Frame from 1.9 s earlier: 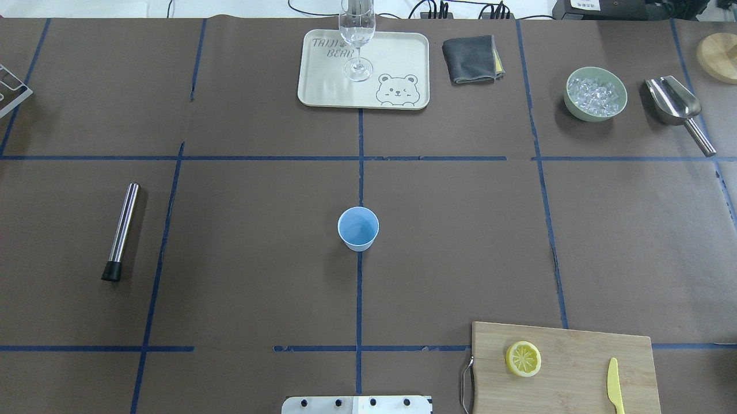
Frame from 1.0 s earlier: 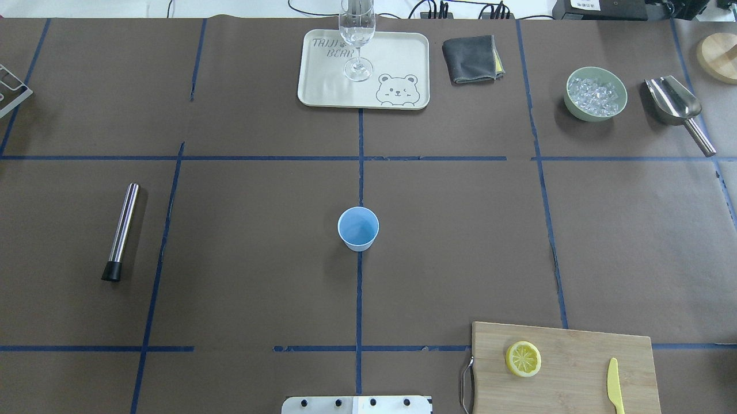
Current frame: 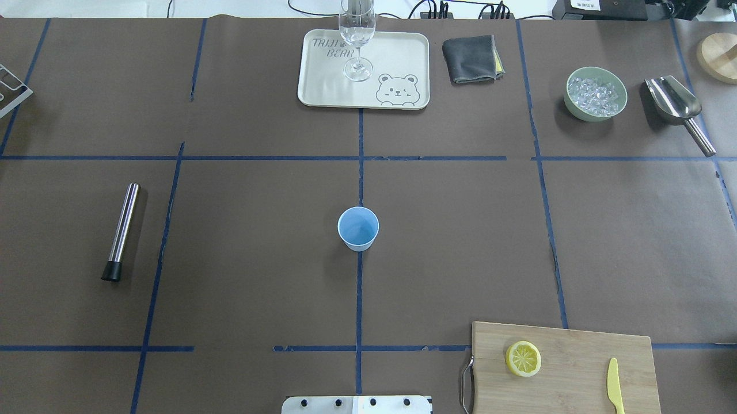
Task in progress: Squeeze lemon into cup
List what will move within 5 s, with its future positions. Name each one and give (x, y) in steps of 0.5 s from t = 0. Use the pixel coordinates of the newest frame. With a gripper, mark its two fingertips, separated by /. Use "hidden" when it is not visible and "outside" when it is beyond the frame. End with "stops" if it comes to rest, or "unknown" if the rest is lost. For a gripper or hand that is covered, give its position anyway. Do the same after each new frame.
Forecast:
robot's right gripper: outside (700, 182)/outside (576, 239)/(621, 234) (519, 307)/(565, 302) (497, 340)/(544, 335) (494, 346)/(539, 341) (497, 357)/(542, 351) (504, 363)/(545, 356) (508, 363)/(542, 357) (508, 362)/(539, 357) (505, 357)/(533, 353)

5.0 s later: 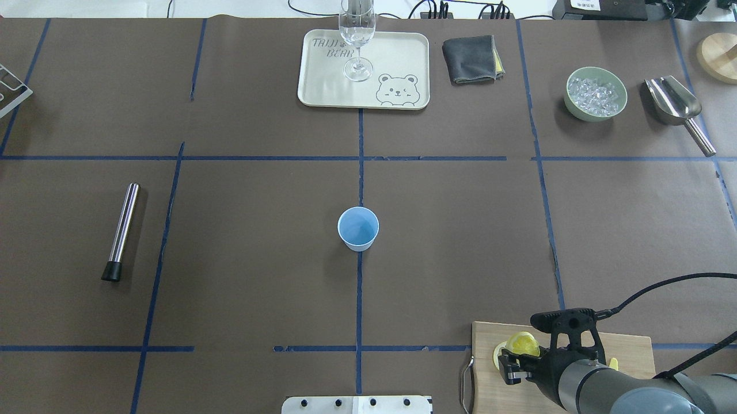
lemon slice: (524, 346) (519, 328) (469, 301) hidden hidden hidden hidden hidden (359, 232) stops
lemon slice: (516, 352) (511, 357) (460, 339) (451, 335) hidden (451, 335) (451, 335) (451, 335) hidden (451, 335) (451, 335)
robot's right gripper: (505, 356)/(533, 352) (501, 339)/(530, 336) (458, 316)/(481, 315) (397, 275)/(421, 276) (366, 243)/(390, 244) (353, 225)/(375, 226) (349, 223)/(366, 224) (332, 222)/(377, 224) (341, 214)/(391, 215) (425, 169)/(475, 160) (561, 131)/(607, 118)

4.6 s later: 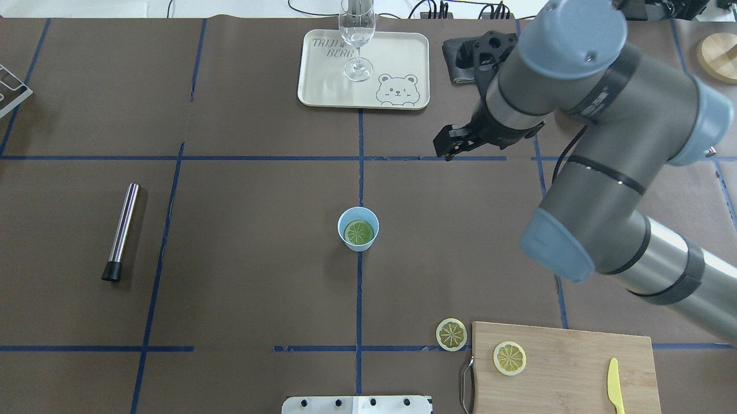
steel muddler with black tip: (121, 233) (121, 233) (121, 233) (121, 233) (121, 233) (121, 233) (123, 233) (138, 219) (187, 165) (237, 143) (287, 145)
robot's left gripper: outside outside outside/(15, 115) (56, 151)/(89, 156) (104, 196)/(131, 198) (118, 208)/(144, 210) (129, 207)/(146, 209) (138, 201)/(150, 202) (190, 140)/(202, 146) (267, 96)/(279, 103) (342, 84)/(354, 92)
robot's right gripper: (452, 156)/(501, 145) (602, 136)/(648, 123) (724, 171)/outside outside outside outside outside outside outside outside outside

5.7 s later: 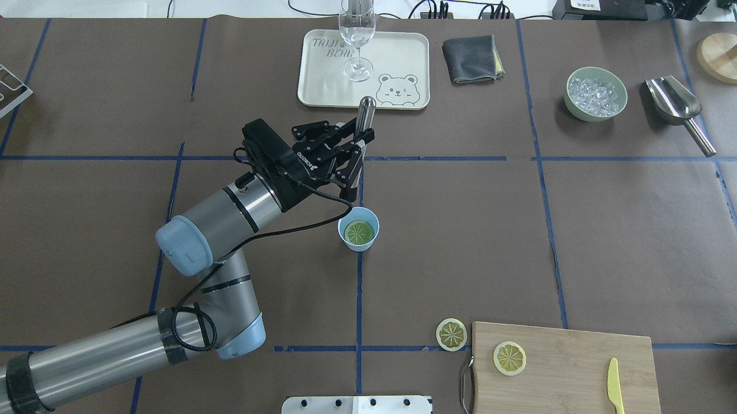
steel muddler with black tip: (357, 148) (362, 165) (367, 181) (370, 188) (374, 165) (349, 135) (276, 129) (192, 126) (156, 153) (124, 183) (118, 198)
robot's left gripper: (362, 120)/(373, 129) (375, 136)/(386, 146) (373, 154)/(384, 164) (377, 167)/(387, 177) (382, 135)/(393, 145) (360, 106)/(372, 117) (290, 100)/(302, 110) (207, 96)/(220, 105) (157, 130)/(172, 135) (127, 157)/(140, 160) (119, 170)/(133, 171)

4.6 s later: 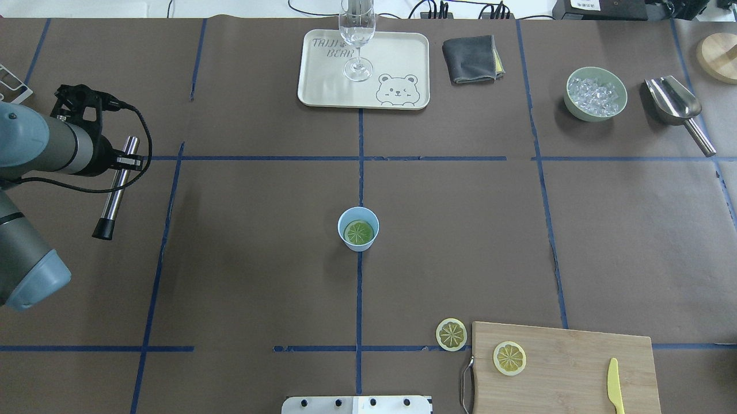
steel muddler with black tip: (116, 190) (118, 200) (127, 212) (136, 224) stops
robot's left gripper: (123, 161)/(136, 164) (120, 174)/(133, 174) (132, 193)/(145, 194) (128, 196)/(152, 198) (105, 181)/(149, 192) outside/(25, 148) outside outside outside outside outside

